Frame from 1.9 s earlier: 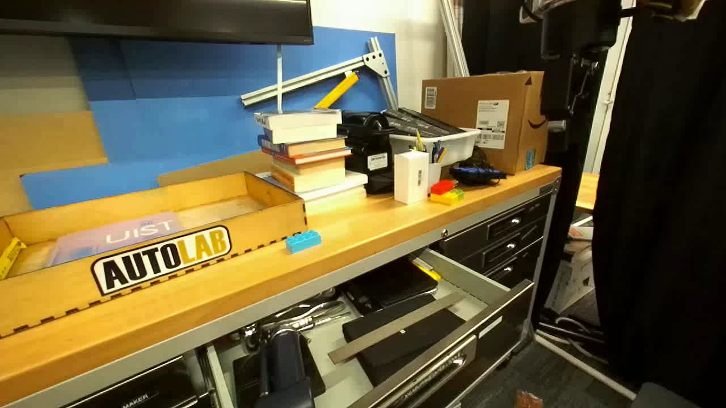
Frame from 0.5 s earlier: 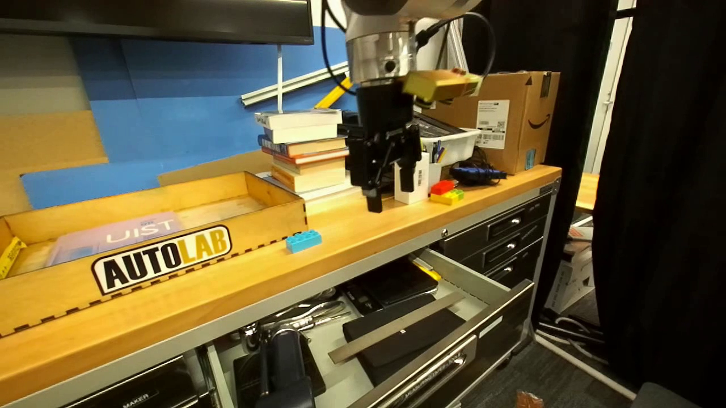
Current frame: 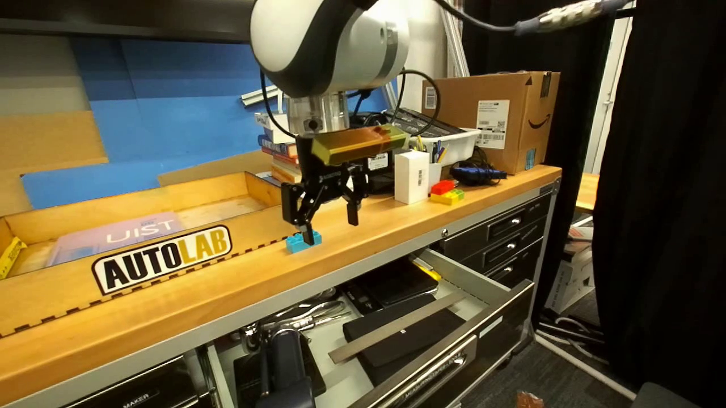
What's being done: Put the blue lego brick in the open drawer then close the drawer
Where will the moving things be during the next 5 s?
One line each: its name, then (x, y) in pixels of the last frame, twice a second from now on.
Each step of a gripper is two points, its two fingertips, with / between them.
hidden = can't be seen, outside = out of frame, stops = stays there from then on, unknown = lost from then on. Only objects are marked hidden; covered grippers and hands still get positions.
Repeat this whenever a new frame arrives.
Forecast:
blue lego brick: (303, 241) (303, 241) (303, 241) (303, 241) (304, 240) (306, 235) (307, 237) (312, 235) stops
gripper: (354, 223)/(314, 242) (320, 236)/(279, 253) (315, 224)/(276, 240) (321, 217)/(284, 232) (325, 223)/(288, 239) (328, 230)/(293, 245) (337, 237)/(298, 252) (337, 244)/(313, 254) (338, 244)/(333, 246) (352, 226)/(327, 236) (355, 226)/(313, 241)

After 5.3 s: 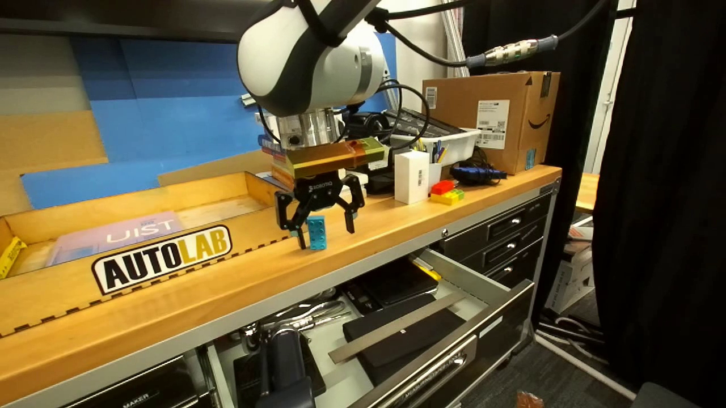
blue lego brick: (316, 232) (316, 232) (316, 232) (329, 234) (355, 250) (400, 289) (429, 311) (430, 311) (430, 311) (426, 308) (411, 298)
black metal drawer: (377, 338) (377, 338) (377, 338) (377, 338) (377, 338) (377, 338) (377, 338) (377, 338) (377, 338) (372, 336) (358, 329)
gripper: (351, 232)/(307, 247) (334, 230)/(289, 242) (336, 228)/(300, 239) (329, 232)/(313, 237) (368, 239)/(352, 247) (408, 273)/(393, 284) (423, 273)/(393, 304) (477, 262)/(448, 294) (521, 301)/(492, 334) (509, 323)/(480, 357) (463, 324)/(433, 357)

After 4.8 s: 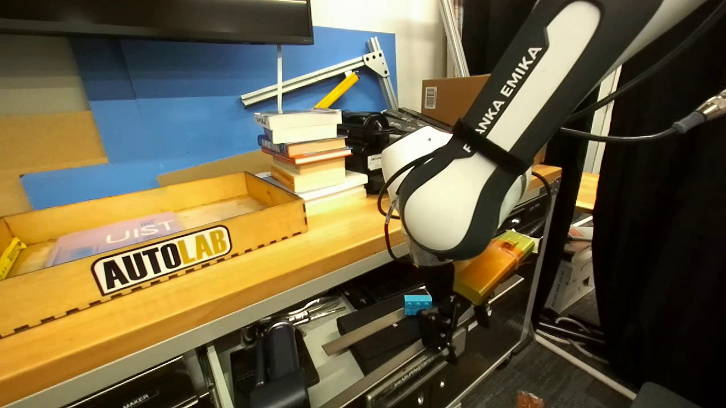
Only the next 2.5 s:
blue lego brick: (421, 305) (397, 288) hidden hidden hidden hidden
black metal drawer: (366, 333) (346, 323) (325, 312) (313, 305) stops
gripper: (484, 327)/(455, 361) (438, 314)/(407, 345) (406, 299)/(372, 326) (380, 293)/(343, 315) (368, 293)/(330, 314) (379, 295)/(344, 321)

